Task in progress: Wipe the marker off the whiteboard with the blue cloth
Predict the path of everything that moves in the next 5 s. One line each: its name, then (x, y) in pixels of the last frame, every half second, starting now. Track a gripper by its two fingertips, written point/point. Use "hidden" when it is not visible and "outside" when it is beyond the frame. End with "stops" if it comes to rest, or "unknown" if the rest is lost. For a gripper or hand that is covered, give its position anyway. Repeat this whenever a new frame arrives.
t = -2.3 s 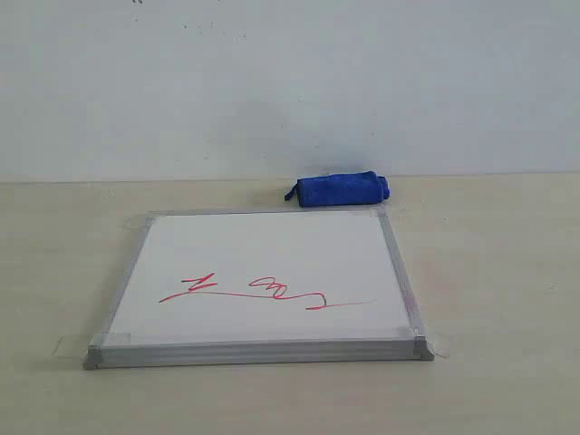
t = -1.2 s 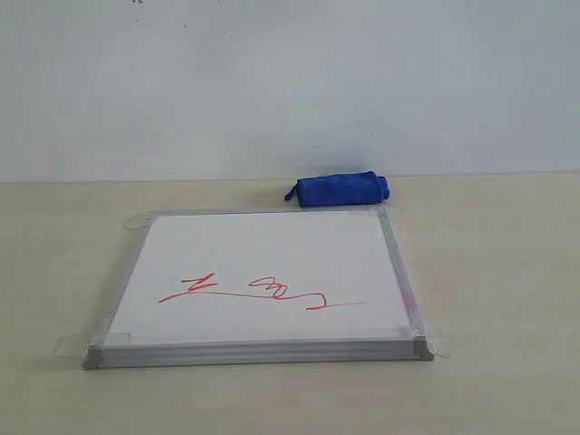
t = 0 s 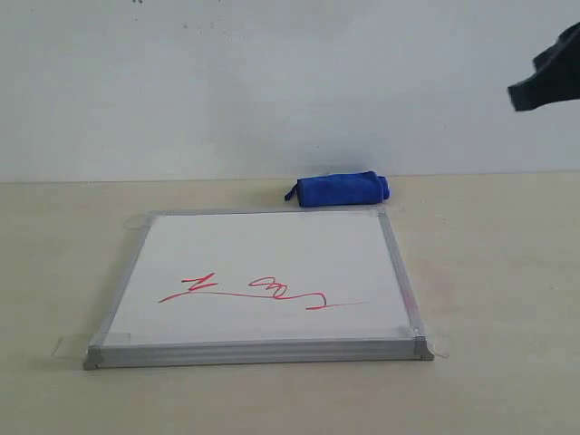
rolled blue cloth: (342, 189) (342, 189) (342, 189) (342, 189) (342, 189) (342, 190) (342, 190) (341, 172) (327, 183) (261, 233) (213, 259)
robot's right gripper: (533, 72)/(533, 72) (416, 160)/(416, 160) (348, 158)/(348, 158) (338, 163)/(338, 163) (336, 183)/(347, 161) (336, 203)/(350, 174) (342, 196)/(344, 192) (341, 157)/(343, 154) (334, 171)/(337, 168) (265, 226)/(267, 223) (178, 267)/(181, 263)

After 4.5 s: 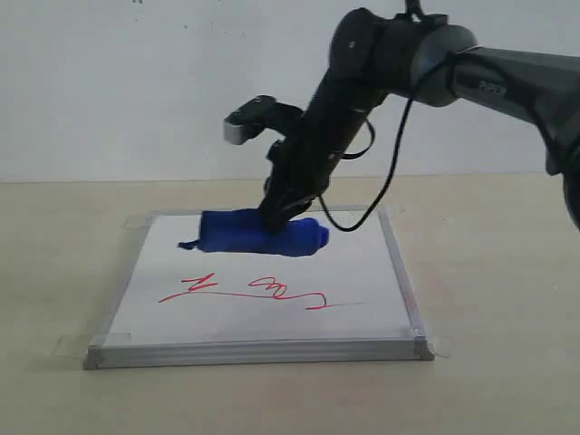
rolled blue cloth: (261, 233) (213, 259) (164, 285) (177, 281) (160, 287) (178, 287) (207, 284) (237, 281) (256, 269) (270, 285) (328, 281)
robot's right gripper: (265, 226)/(267, 223) (178, 267)/(181, 263) (164, 293)/(168, 289) (181, 289)/(185, 285) (149, 304)/(153, 300) (187, 274)/(191, 272) (192, 300)/(197, 297) (224, 298)/(228, 295) (252, 275)/(256, 271) (267, 300)/(270, 296) (325, 295)/(328, 292)

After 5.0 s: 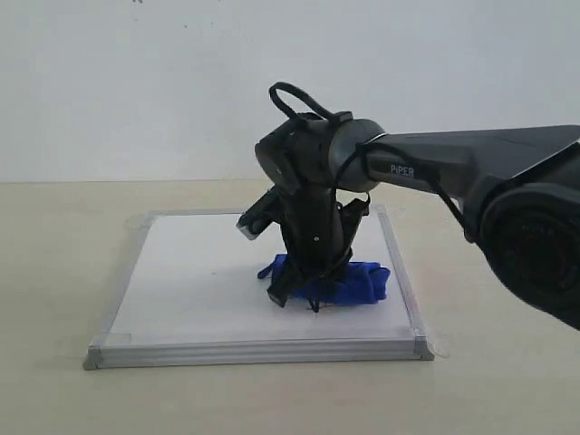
rolled blue cloth: (328, 281) (303, 296) (343, 285) (308, 283) (266, 282) (271, 268) (244, 268) (233, 264) (219, 264) (217, 266) (222, 270)
robot's right gripper: (325, 295)/(328, 292) (278, 330)/(280, 325) (365, 282)/(369, 279) (282, 292)/(286, 290) (274, 274)/(279, 272) (231, 271)/(236, 270) (217, 277)/(221, 277) (257, 269)/(261, 267) (169, 277)/(174, 275) (235, 263)/(240, 261) (181, 296)/(186, 293)

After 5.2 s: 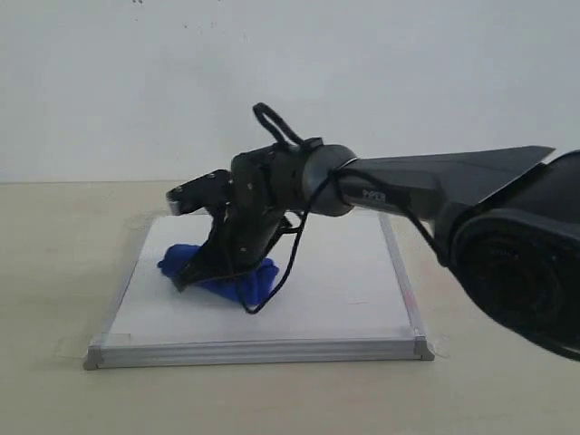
rolled blue cloth: (220, 274) (341, 266) (364, 287) (319, 310) (412, 282) (281, 304) (227, 287) (183, 272) (184, 261) (188, 261) (193, 274)
robot's right gripper: (216, 283)/(220, 281) (339, 281)/(343, 278) (370, 312)/(374, 308) (316, 327)/(319, 322) (401, 298)/(405, 295) (271, 325)/(274, 320) (190, 316)/(195, 312) (184, 269)/(189, 267) (129, 287)/(134, 285) (153, 281)/(158, 279) (173, 292)/(177, 289)

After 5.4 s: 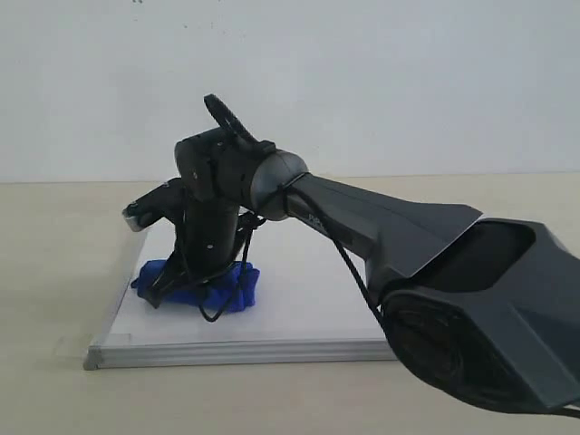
rolled blue cloth: (198, 285) (326, 276) (455, 267) (453, 272) (457, 278) (459, 287) (452, 289) (444, 289) stops
robot's right gripper: (196, 294)/(200, 291) (240, 238)/(245, 235) (440, 253)/(445, 248) (446, 288)/(453, 290) (472, 246)/(478, 250) (450, 294)/(455, 297) (436, 292)/(441, 295) (400, 257)/(439, 280) (430, 270)/(430, 270) (443, 292)/(443, 292) (558, 308)/(558, 308)

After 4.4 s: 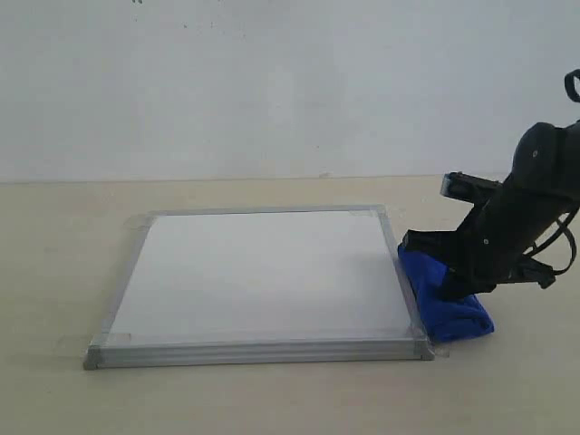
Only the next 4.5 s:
robot's right gripper: (440, 297)/(440, 297) (524, 270)/(524, 270) outside outside outside outside outside outside outside outside

